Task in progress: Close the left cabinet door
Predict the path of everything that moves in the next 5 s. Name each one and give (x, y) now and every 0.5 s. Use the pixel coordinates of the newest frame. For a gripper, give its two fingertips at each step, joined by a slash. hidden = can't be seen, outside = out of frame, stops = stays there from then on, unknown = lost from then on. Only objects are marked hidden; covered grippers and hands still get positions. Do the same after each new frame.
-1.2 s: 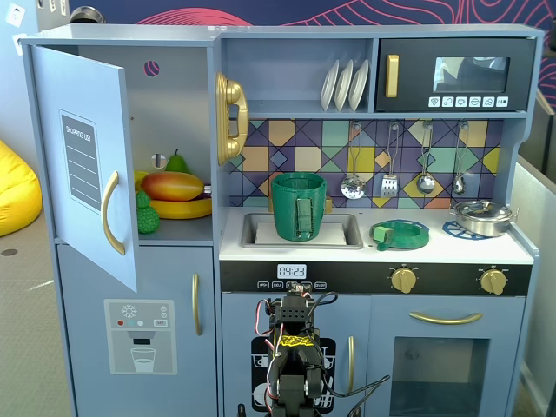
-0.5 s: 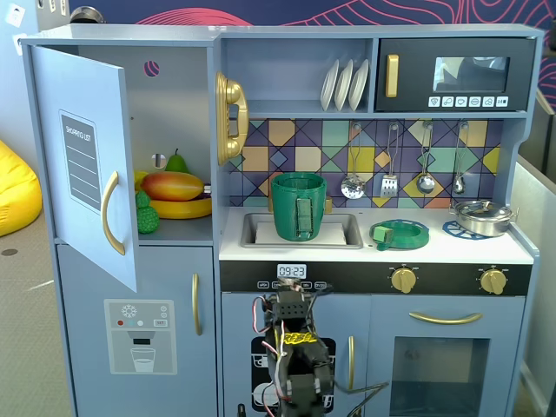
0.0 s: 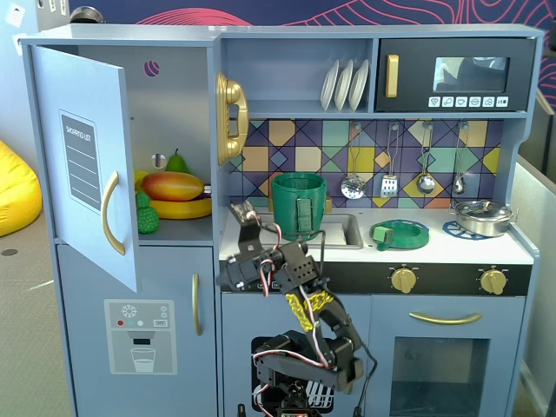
blue cabinet door with shopping list: (86, 159) (86, 159) (89, 158) (95, 157) (105, 153) (124, 145) stops
gripper: (227, 286)/(227, 286) (176, 242)/(175, 242) (110, 230)/(110, 230) (54, 224)/(54, 224) (97, 195)/(97, 195) (167, 171)/(167, 171) (193, 170)/(193, 170) (261, 243)/(261, 243) (303, 335)/(303, 335) (306, 381)/(306, 381) (306, 380)/(305, 380)

